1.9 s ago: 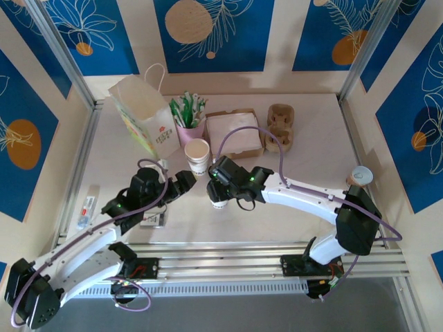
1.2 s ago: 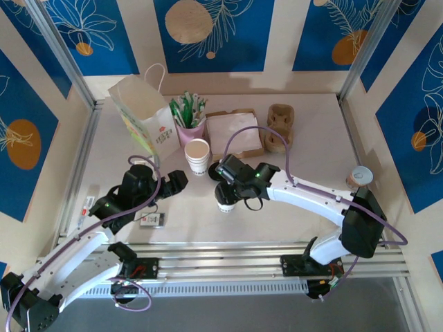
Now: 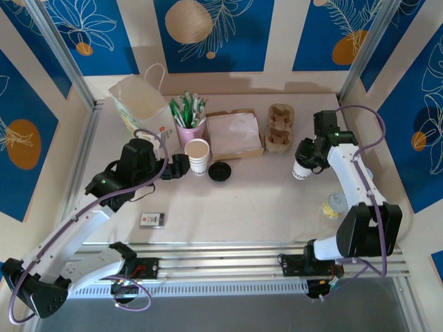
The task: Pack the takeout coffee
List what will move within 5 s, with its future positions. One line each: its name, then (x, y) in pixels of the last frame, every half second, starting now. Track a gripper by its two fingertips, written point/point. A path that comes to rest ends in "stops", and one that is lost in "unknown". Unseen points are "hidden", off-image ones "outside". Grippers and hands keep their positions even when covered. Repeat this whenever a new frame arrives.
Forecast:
white coffee cup with black lid: (305, 164) (312, 156) (313, 155) (312, 154) stops
robot's left gripper: (163, 160)/(185, 159) (156, 157)/(180, 158) (154, 158)/(178, 160) (154, 157)/(178, 159) (154, 157)/(178, 159) (150, 157)/(175, 159) stops
robot's right gripper: (303, 154)/(317, 160) (312, 144)/(325, 151) (310, 145)/(325, 153) (308, 143)/(325, 152) (308, 141)/(326, 150) (287, 132)/(305, 137) (270, 143)/(285, 148) (274, 144)/(284, 152) (277, 144)/(284, 152) (277, 142)/(282, 149) (279, 141)/(284, 148)

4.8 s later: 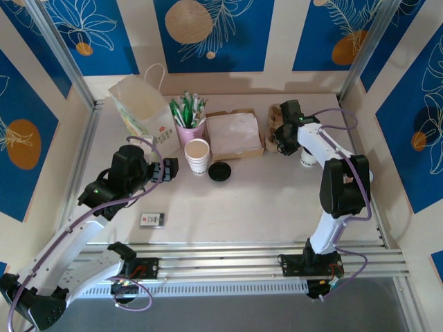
brown pulp cup carrier: (280, 127) (280, 127) (279, 126) (275, 124) (273, 123) (275, 120) (277, 117) (280, 113) (284, 105) (283, 134) (283, 180)
robot's right gripper: (278, 141)/(284, 148) (278, 143)/(283, 149) (280, 143)/(283, 147) (280, 140)/(282, 143) (281, 136)/(282, 137) (282, 127)/(282, 128) (282, 118)/(283, 118) (283, 110)/(283, 111) (287, 97)/(287, 98) (287, 138)/(288, 138) (285, 191)/(286, 191)

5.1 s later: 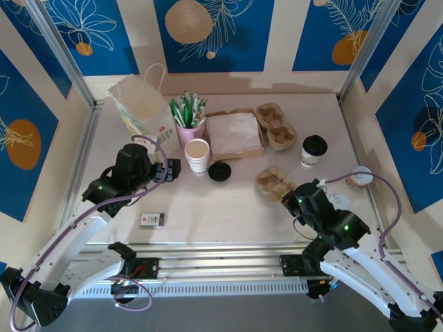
brown pulp cup carrier: (282, 189) (280, 194) stops
printed paper bag: (145, 118) (145, 118) (145, 118) (145, 118) (145, 118) (145, 118) (145, 118) (145, 118) (144, 119) (132, 112) (119, 90)
robot's left gripper: (150, 158)/(175, 161) (150, 158)/(175, 161) (150, 158)/(175, 161) (150, 158)/(175, 161) (119, 138)/(147, 131) (112, 115)/(134, 103) (122, 118)/(141, 109) (127, 118)/(140, 112) (129, 116)/(134, 114) (109, 109)/(109, 109) (94, 101)/(94, 101)
robot's right gripper: (287, 195)/(287, 196) (292, 205)/(301, 216) (277, 189)/(294, 211) (278, 195)/(285, 210) (275, 188)/(283, 204) (271, 183)/(284, 200) (271, 180)/(285, 195) (270, 179)/(285, 193) (269, 179)/(284, 193) (267, 176)/(285, 190) (264, 162)/(286, 173)

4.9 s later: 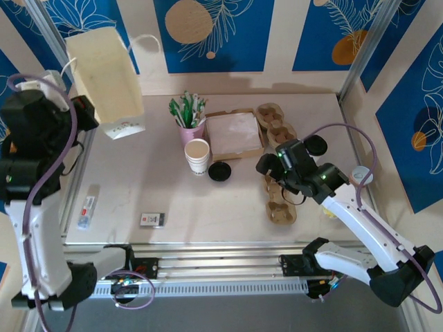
printed paper bag: (107, 82) (168, 125) (209, 175) (215, 199) (211, 195) (217, 193) (228, 197) stops
robot's left gripper: (87, 99)/(87, 99) (145, 118)/(145, 118) (189, 157)/(189, 157) (202, 181)/(202, 181) (206, 178)/(206, 178) (211, 169)/(211, 171) (216, 156)/(217, 170) (197, 120)/(212, 151) (152, 127)/(182, 148) (138, 136)/(171, 149) (136, 137)/(169, 149)
robot's right gripper: (263, 165)/(285, 178) (286, 150)/(309, 163) (301, 142)/(323, 157) (296, 150)/(317, 163) (285, 180)/(305, 189) (280, 189)/(300, 198) (282, 190)/(302, 198) (281, 194)/(298, 208) (273, 196)/(283, 211) (277, 188)/(284, 203) (275, 187)/(282, 202)

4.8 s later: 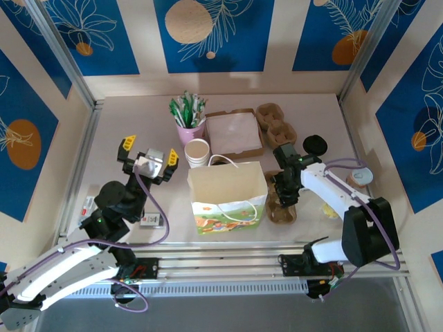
brown pulp cup carrier: (279, 197) (279, 197) (279, 197) (279, 197) (279, 197) (280, 196) (280, 195) (280, 194) (280, 194) (284, 189) (292, 174)
robot's right gripper: (276, 187)/(282, 202) (273, 187)/(281, 204) (273, 189)/(281, 206) (273, 191)/(280, 208) (274, 193)/(281, 208) (276, 190)/(282, 203) (273, 186)/(281, 202) (272, 190)/(280, 205) (274, 191)/(280, 203) (279, 186)/(285, 197) (287, 171)/(293, 182)

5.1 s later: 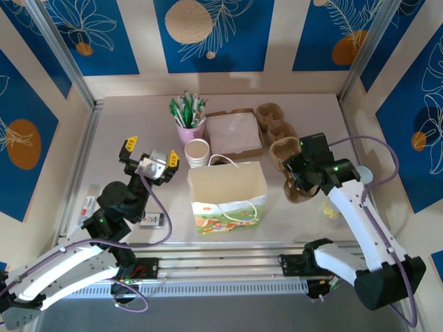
brown pulp cup carrier: (293, 169) (296, 149) (267, 148) (239, 166) (227, 178) stops
robot's right gripper: (288, 166)/(296, 176) (293, 146)/(303, 153) (259, 150)/(271, 150) (218, 168)/(231, 160) (220, 179)/(232, 172) (214, 190)/(226, 182) (209, 193)/(221, 186) (214, 186)/(227, 181) (219, 183)/(232, 178) stops

